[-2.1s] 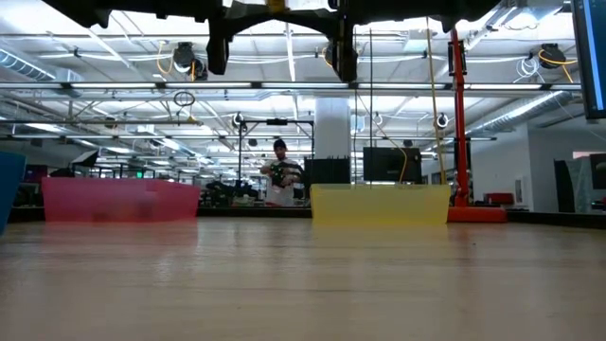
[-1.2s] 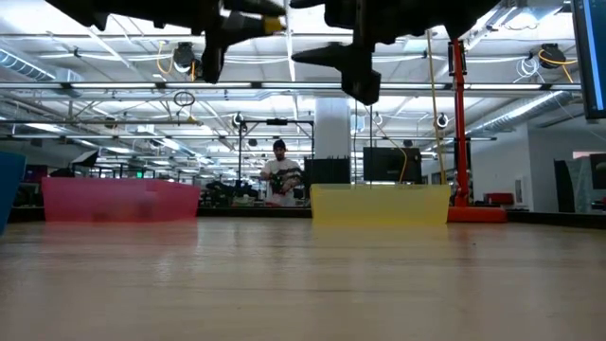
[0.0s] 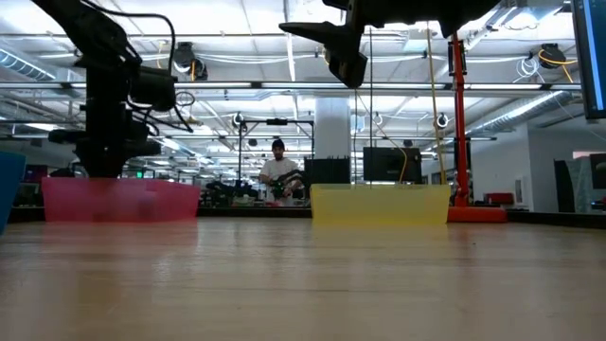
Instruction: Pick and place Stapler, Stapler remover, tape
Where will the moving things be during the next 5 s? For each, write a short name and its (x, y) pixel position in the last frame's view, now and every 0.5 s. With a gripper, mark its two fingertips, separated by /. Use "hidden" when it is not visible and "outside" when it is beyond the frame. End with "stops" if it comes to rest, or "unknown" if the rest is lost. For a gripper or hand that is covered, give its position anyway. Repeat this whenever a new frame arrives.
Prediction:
robot's left gripper: (105, 190)/(109, 191) (95, 203)/(101, 205) (98, 204)/(111, 207) (103, 199)/(125, 200) (163, 138)/(179, 125) (188, 100)/(197, 80) (189, 97)/(199, 78) (192, 93)/(201, 75) stops
robot's right gripper: outside/(279, 30) outside/(275, 29) outside/(276, 29) outside/(285, 2) (394, 11)/(392, 67) (573, 25)/(590, 68) outside outside outside outside outside

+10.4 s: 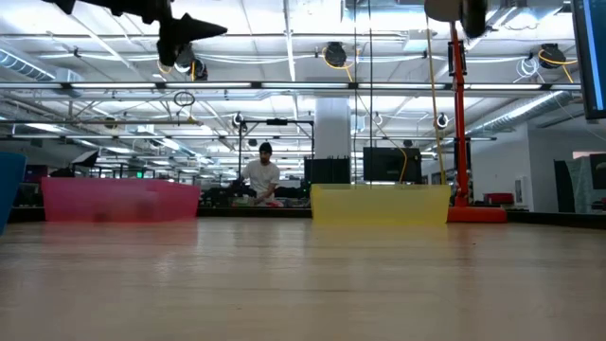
pink staple remover: hidden hidden (323, 7) (324, 23) (325, 40) (324, 41) (322, 38) (320, 35) (316, 36) (317, 37) (320, 39)
robot's left gripper: (226, 30)/outside outside outside outside (319, 5)/outside (317, 11)/outside (319, 13)/outside (322, 14)/outside (327, 30)/(327, 15) (327, 23)/(327, 6) (325, 24)/(324, 17)
robot's right gripper: outside outside (332, 15)/(332, 15) (331, 38)/(331, 38) (333, 52)/(333, 52) (330, 56)/(330, 56) (328, 50)/(328, 50) (327, 49)/(327, 49) (321, 48)/(321, 48) (326, 59)/(326, 59) (324, 53)/(324, 53)

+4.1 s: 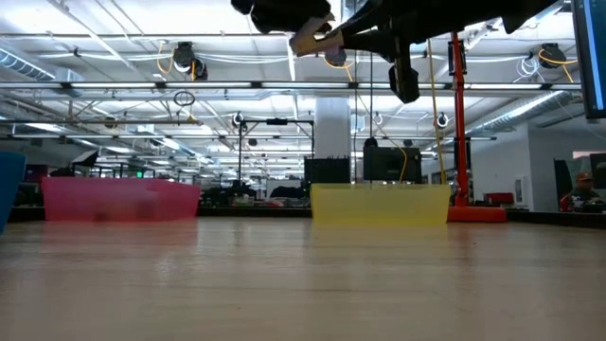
pink staple remover: (315, 36) (318, 38) (320, 39) (319, 43) (253, 53) (90, 74) hidden hidden hidden hidden hidden
robot's left gripper: (327, 30)/(328, 14) (326, 26)/(325, 9) (325, 23)/(324, 18) (324, 24)/(324, 23) (302, 38)/(302, 38) (105, 70)/(105, 70) outside outside outside outside (23, 54)/(22, 24)
robot's right gripper: (321, 48)/(321, 48) (325, 58)/(325, 58) (324, 53)/(324, 53) (324, 52)/(324, 53) (325, 49)/(327, 57) (324, 50)/(329, 70) (323, 46)/(329, 68) (324, 35)/(328, 58) (371, 41)/(370, 69) (529, 80)/(528, 105) (595, 2)/(581, 32)

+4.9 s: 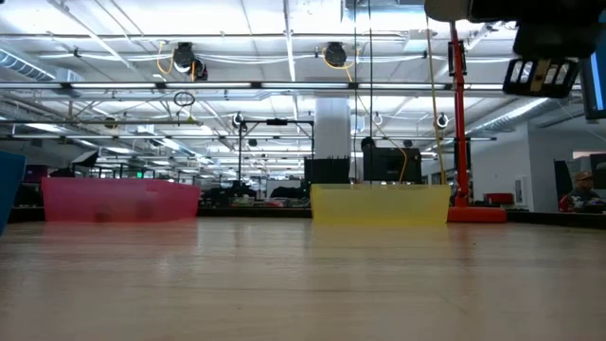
grey staple remover: hidden hidden hidden hidden hidden hidden hidden hidden (456, 53) (400, 88) (331, 57)
robot's left gripper: outside (110, 24)/outside (202, 14)/outside (225, 22)/(227, 1) (225, 22)/(227, 1) (225, 22)/(228, 2) (226, 24)/(229, 3) (229, 26)/(232, 7) outside outside (293, 26)/outside
robot's right gripper: (575, 12)/(564, 42) outside outside outside outside outside outside outside (456, 74)/(456, 79) (399, 103)/(400, 107) (332, 70)/(333, 73)

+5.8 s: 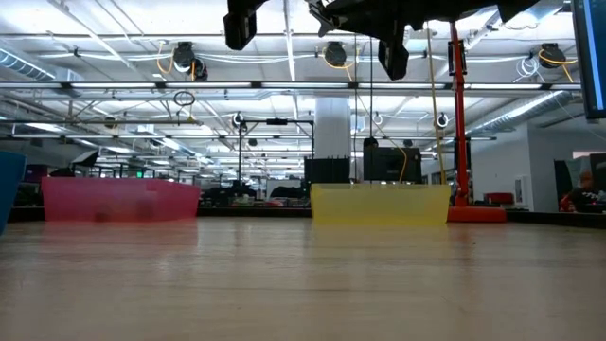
grey staple remover: (325, 11) (325, 9) (328, 2) (328, 1) (329, 0) (304, 11) (152, 59) hidden hidden hidden hidden
robot's left gripper: outside outside outside outside outside outside (147, 53)/(147, 53) outside outside outside outside
robot's right gripper: (321, 21)/(322, 24) (320, 16)/(320, 20) (319, 6)/(319, 10) (321, 6)/(322, 10) (321, 3)/(321, 7) (328, 11)/(330, 37) (338, 5)/(337, 39) (337, 12)/(336, 44) (332, 23)/(333, 52) stops

